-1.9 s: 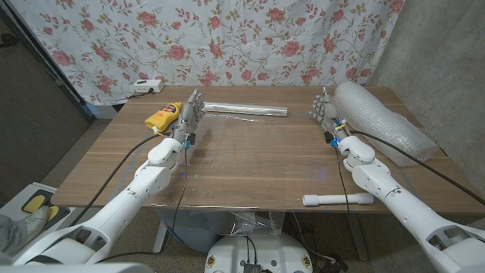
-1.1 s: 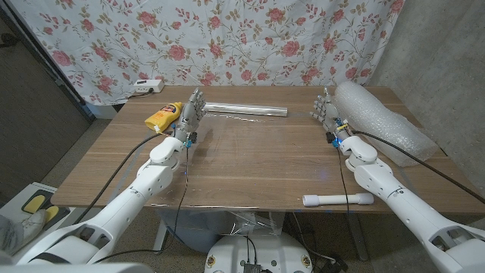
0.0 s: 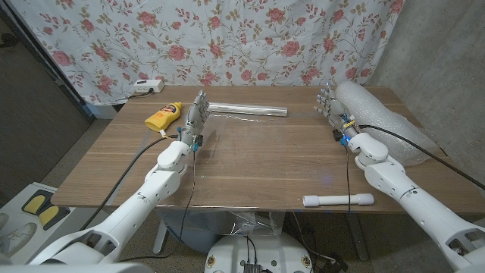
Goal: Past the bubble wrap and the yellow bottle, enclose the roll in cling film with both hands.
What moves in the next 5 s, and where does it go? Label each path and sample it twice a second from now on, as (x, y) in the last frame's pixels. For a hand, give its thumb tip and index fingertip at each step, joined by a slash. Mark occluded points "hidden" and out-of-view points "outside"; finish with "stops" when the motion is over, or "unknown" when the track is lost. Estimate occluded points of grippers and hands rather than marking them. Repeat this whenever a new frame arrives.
right hand: (328, 83)/(321, 90) (326, 81)/(319, 88) (325, 82)/(318, 88) (324, 85)/(320, 89) (323, 90)/(322, 90) (322, 96)/(324, 91) (320, 103)/(323, 93) (319, 110)/(322, 97) (319, 115)/(324, 99) (320, 120)/(325, 103) (321, 125)/(327, 106)

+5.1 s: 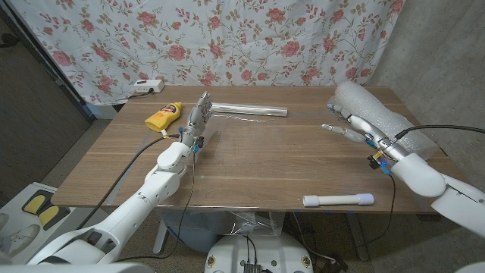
right hand: (321, 126)/(327, 106) (321, 130)/(327, 108) (324, 136)/(330, 112) (327, 142)/(331, 116) (328, 148)/(332, 121) (329, 154)/(331, 127) (331, 157)/(333, 130) (333, 161)/(335, 133) (335, 164)/(338, 135) (338, 167)/(340, 138) (340, 171)/(342, 141)

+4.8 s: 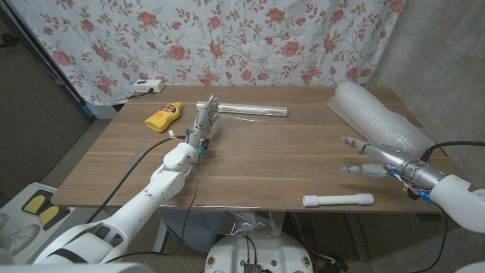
right hand: (339, 169)/(342, 140) (341, 173)/(342, 144) (342, 178)/(343, 149) (345, 184)/(344, 154) (347, 189)/(346, 159) (348, 193)/(347, 164) (349, 197)/(347, 169) (351, 200)/(348, 174) (353, 203)/(348, 179) (355, 204)/(349, 182) (357, 207)/(350, 186)

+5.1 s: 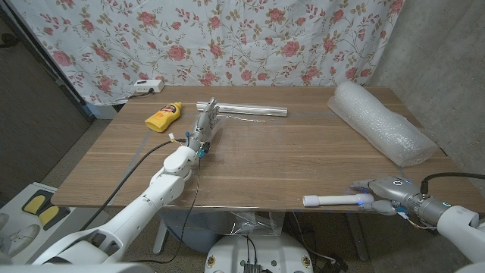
white roller with end caps: (339, 200) (339, 200) (339, 202) (338, 195) (336, 191) (334, 176) (332, 162) (330, 153) (329, 147) stops
right hand: (358, 207)/(350, 187) (357, 208)/(350, 192) (356, 208)/(351, 194) (353, 207)/(352, 193) (349, 205)/(350, 191) (347, 190)/(349, 176) (344, 175)/(347, 163) (341, 166)/(345, 153) (341, 160)/(343, 147) stops

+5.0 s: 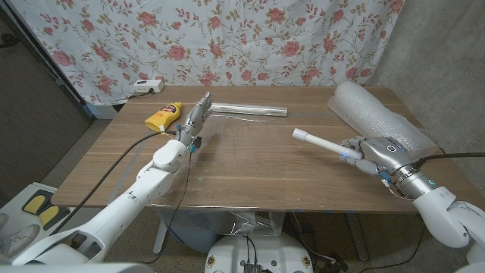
left hand: (209, 93)/(210, 95) (210, 89)/(208, 91) (210, 87)/(207, 87) (212, 87)/(208, 85) (216, 88)/(210, 84) (219, 89)/(211, 83) (221, 91)/(211, 82) (220, 94)/(211, 82) (220, 97)/(210, 83) stops

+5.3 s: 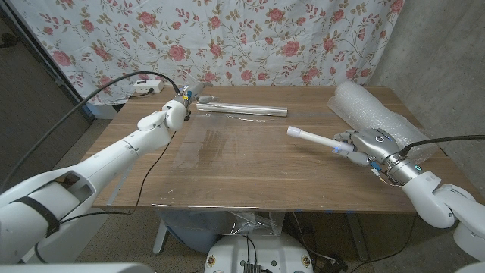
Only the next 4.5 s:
left hand: (217, 99)/(211, 83) (217, 99)/(212, 84) (217, 100)/(213, 86) (218, 102)/(214, 89) (221, 104)/(216, 92) (223, 106)/(219, 94) (224, 107)/(221, 96) (224, 108)/(220, 98) stops

